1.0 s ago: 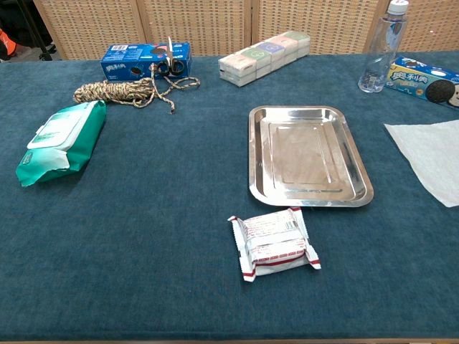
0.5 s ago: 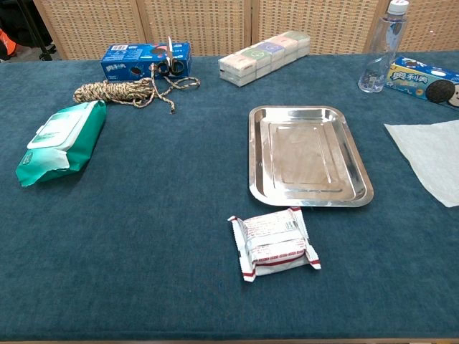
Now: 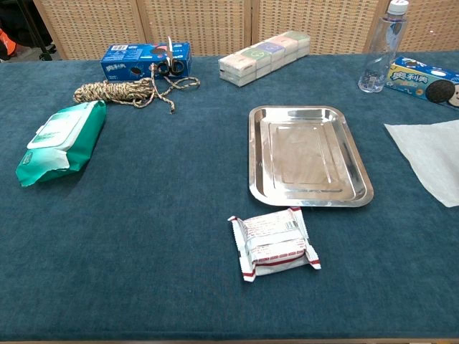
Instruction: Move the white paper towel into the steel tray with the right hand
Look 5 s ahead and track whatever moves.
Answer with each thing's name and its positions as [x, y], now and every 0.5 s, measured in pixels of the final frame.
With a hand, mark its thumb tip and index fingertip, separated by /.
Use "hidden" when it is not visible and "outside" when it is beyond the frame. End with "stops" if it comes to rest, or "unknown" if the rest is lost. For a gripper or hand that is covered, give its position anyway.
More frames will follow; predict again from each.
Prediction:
white paper towel: [452, 158] [452, 158] [452, 157] [449, 152] [428, 137] [354, 106] [319, 137] [314, 144] [310, 147] [305, 151] [302, 155]
right robot hand: outside [458, 213]/[450, 181] [455, 205]/[450, 184] [449, 189]/[448, 179] [424, 157]/[427, 148] [352, 106]/[355, 95] [318, 157]/[318, 148] [299, 167]/[300, 158] [288, 175]/[289, 167] [278, 179]/[275, 152] [261, 174]/[256, 118]

